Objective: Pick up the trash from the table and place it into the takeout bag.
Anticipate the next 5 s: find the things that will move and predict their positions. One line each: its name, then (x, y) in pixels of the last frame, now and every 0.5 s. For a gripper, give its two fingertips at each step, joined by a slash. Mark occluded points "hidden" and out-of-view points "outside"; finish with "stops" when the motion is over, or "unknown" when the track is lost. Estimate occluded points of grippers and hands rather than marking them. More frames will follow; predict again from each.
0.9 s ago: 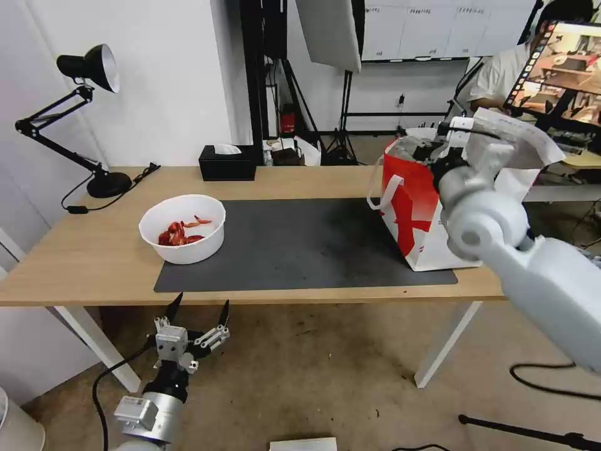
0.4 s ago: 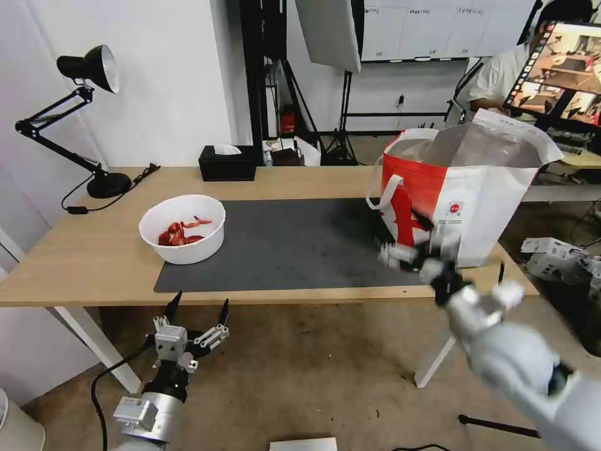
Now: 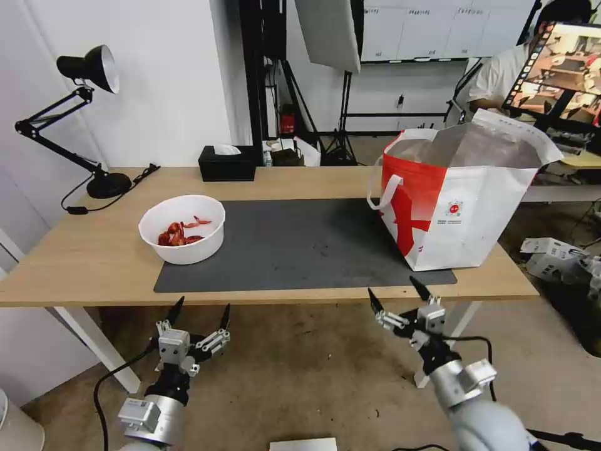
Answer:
white bowl with crayfish shells: (183, 228) (183, 228) (183, 228) (183, 228) (183, 228) (183, 228) (186, 229) (194, 221) (220, 142) (297, 115) (361, 115)
robot's left gripper: (181, 299)/(229, 306) (181, 301)/(228, 308) (147, 232)/(194, 236) (122, 222)/(163, 217) (119, 234)/(158, 225) (133, 242)/(162, 229) (146, 237)/(155, 233) (158, 226)/(158, 226) (180, 147)/(180, 146) (255, 111)/(255, 111) (357, 71)/(357, 71)

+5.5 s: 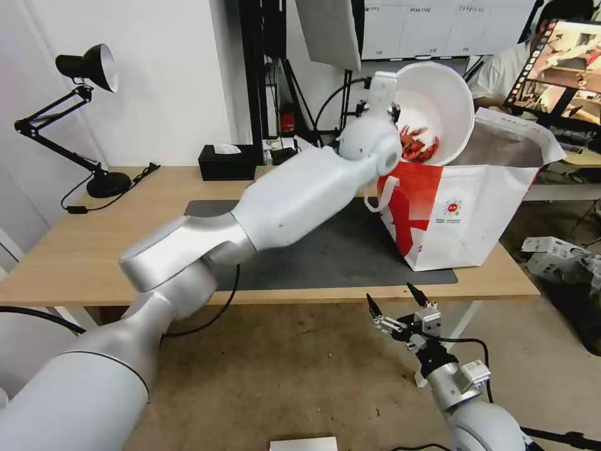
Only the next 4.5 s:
white bowl with crayfish shells: (425, 115) (450, 129) (448, 154) hidden (427, 184) stops
robot's left gripper: (380, 97)/(381, 97) (410, 104)/(411, 104) (429, 116)/(446, 121) (428, 116)/(471, 126) (355, 119)/(402, 130) (233, 146)/(279, 157) (162, 188)/(215, 199) (132, 251)/(185, 254) (150, 285)/(198, 286) (155, 299)/(202, 300)

